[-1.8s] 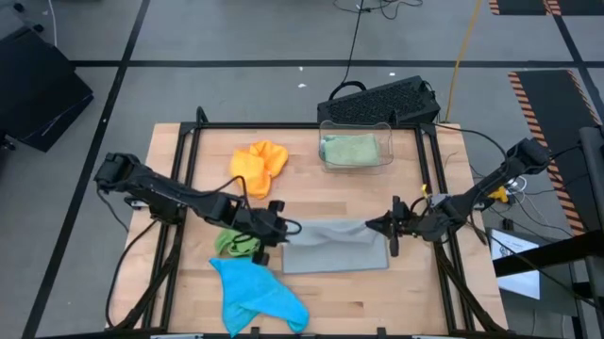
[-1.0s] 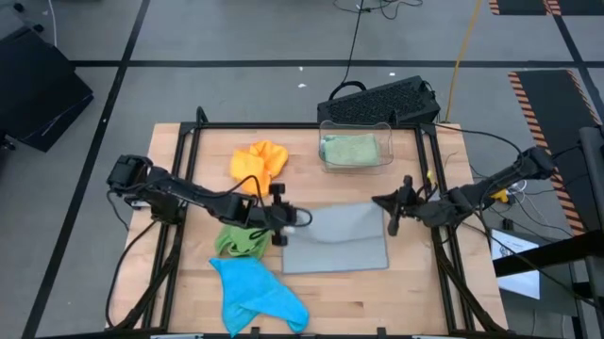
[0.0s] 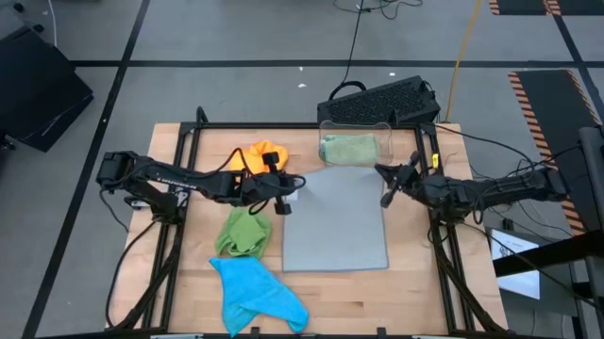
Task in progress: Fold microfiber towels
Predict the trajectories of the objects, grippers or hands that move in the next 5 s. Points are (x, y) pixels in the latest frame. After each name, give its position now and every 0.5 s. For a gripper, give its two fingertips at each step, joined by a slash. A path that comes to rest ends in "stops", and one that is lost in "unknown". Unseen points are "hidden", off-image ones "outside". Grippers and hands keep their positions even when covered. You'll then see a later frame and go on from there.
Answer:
gray microfiber towel: (335, 220) (335, 233) (335, 238) stops
robot's left gripper: (298, 175)/(299, 175) (293, 205)/(293, 206) (294, 222)/(294, 223) (300, 225)/(300, 226) (299, 231)/(299, 232) (299, 233)/(299, 234) (299, 234)/(299, 235) (300, 239)/(300, 241) (299, 242)/(299, 243) stops
robot's right gripper: (375, 166)/(375, 166) (368, 192)/(368, 192) (373, 213)/(373, 213) (377, 227)/(377, 227) (378, 233)/(378, 233) (377, 241)/(377, 240) (378, 249)/(378, 244) (378, 250)/(378, 243) (377, 248)/(377, 242) (383, 262)/(382, 255) (385, 266)/(383, 259)

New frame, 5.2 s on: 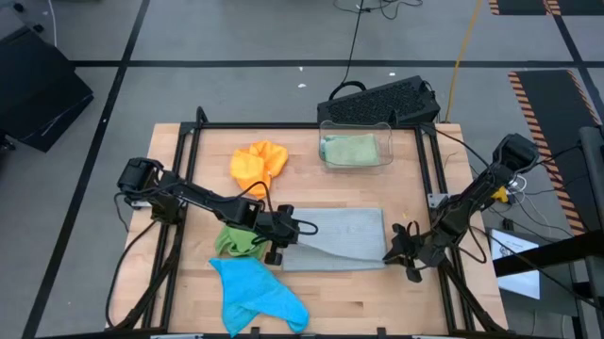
robot's left gripper: (297, 242)/(297, 243) (297, 244)/(297, 244) (298, 250)/(298, 251) (298, 250)/(297, 252) (293, 254)/(291, 259) (296, 226)/(296, 233) (296, 215)/(296, 222) (289, 211)/(290, 218) (287, 211)/(288, 221) (288, 213)/(289, 219) (290, 218)/(290, 224)
robot's right gripper: (384, 264)/(384, 261) (386, 264)/(386, 264) (390, 268)/(390, 268) (390, 268)/(389, 267) (388, 266)/(387, 265) (380, 258)/(380, 257) (394, 271)/(394, 265) (376, 246)/(377, 236) (357, 243)/(357, 232) (339, 233)/(340, 222) (331, 220)/(333, 210)

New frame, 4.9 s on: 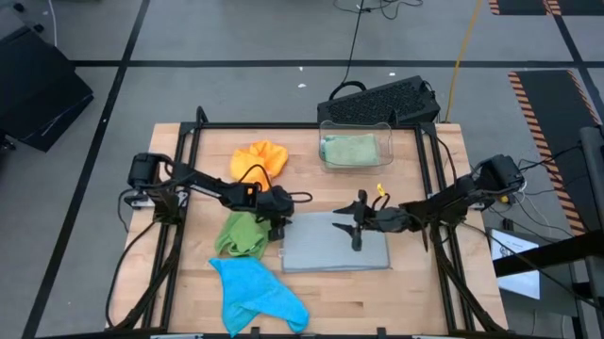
robot's left gripper: (290, 217)/(290, 224) (290, 221)/(290, 222) (290, 220)/(290, 224) (291, 209)/(295, 223) (292, 241)/(292, 259) (293, 264)/(291, 282) (291, 263)/(290, 280) (290, 266)/(290, 273) (290, 268)/(290, 268) (298, 273)/(298, 274) (302, 275)/(302, 276)
robot's right gripper: (332, 223)/(333, 212) (326, 216)/(329, 206) (327, 231)/(329, 220) (346, 245)/(348, 235) (367, 265)/(367, 251) (360, 265)/(360, 250) (354, 262)/(354, 246) (341, 266)/(342, 251) (319, 274)/(321, 258) (298, 284)/(299, 268) (299, 274)/(300, 269)

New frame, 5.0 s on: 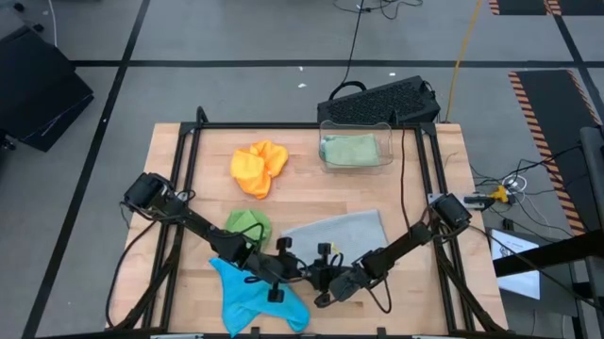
robot's left gripper: (302, 275)/(302, 276) (297, 266)/(296, 287) (301, 268)/(302, 278) (302, 274)/(302, 274) (302, 275)/(302, 275) (302, 277)/(302, 283) (296, 265)/(295, 283) (294, 260)/(294, 277) (297, 254)/(297, 264) (296, 257)/(295, 265) (298, 263)/(298, 263)
robot's right gripper: (299, 274)/(300, 269) (303, 273)/(303, 273) (304, 275)/(304, 274) (303, 278)/(304, 268) (301, 278)/(301, 274) (303, 280)/(303, 279) (323, 286)/(323, 286) (325, 285)/(325, 285) (329, 279)/(329, 279) (330, 278)/(330, 278) (332, 272)/(332, 272)

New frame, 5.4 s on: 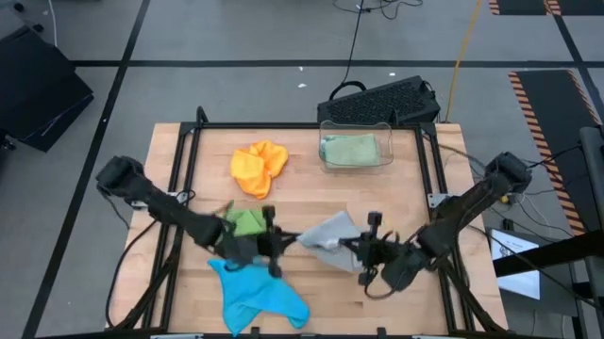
gray microfiber towel: (337, 242) (332, 213) (325, 228) (323, 256) (327, 269) (332, 239) (332, 235) (331, 263) stops
robot's left gripper: (303, 235)/(303, 236) (305, 196)/(305, 196) (302, 224)/(302, 224) (307, 280)/(307, 280) (306, 305)/(306, 306) (313, 235)/(313, 235) (306, 241)/(306, 242) (305, 298)/(305, 298) (309, 258)/(309, 259) (311, 244)/(311, 244) (311, 236)/(312, 242)
robot's right gripper: (340, 240)/(340, 239) (352, 187)/(352, 187) (351, 221)/(351, 221) (356, 269)/(356, 268) (358, 295)/(358, 294) (354, 233)/(354, 232) (365, 239)/(364, 239) (355, 290)/(355, 289) (348, 263)/(348, 262) (348, 245)/(349, 244) (347, 240)/(349, 233)

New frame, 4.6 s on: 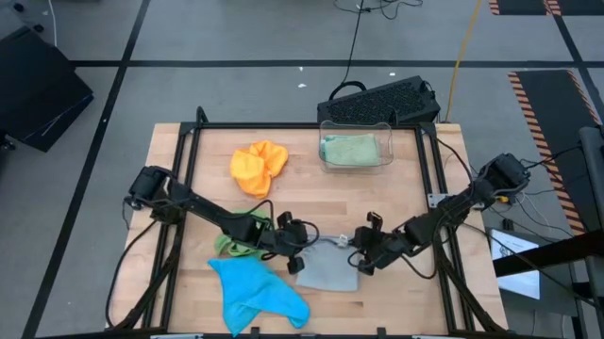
gray microfiber towel: (327, 264) (327, 262) (327, 262) (329, 259) (330, 257) (330, 257) (330, 258) (328, 262) (327, 258) (327, 253) (327, 250)
robot's left gripper: (311, 243)/(311, 244) (311, 232)/(313, 240) (311, 235)/(313, 243) (308, 230)/(308, 234) (305, 259)/(304, 269) (307, 269)/(304, 283) (307, 270)/(305, 278) (306, 276)/(306, 278) (306, 261)/(306, 263) (307, 239)/(307, 242) (315, 224)/(316, 237)
robot's right gripper: (349, 243)/(349, 243) (347, 239)/(349, 231) (334, 243)/(334, 237) (335, 241)/(335, 241) (345, 257)/(345, 251) (353, 289)/(351, 276) (350, 294)/(348, 280) (348, 286)/(348, 285) (348, 269)/(348, 268) (347, 250)/(347, 247) (351, 237)/(354, 227)

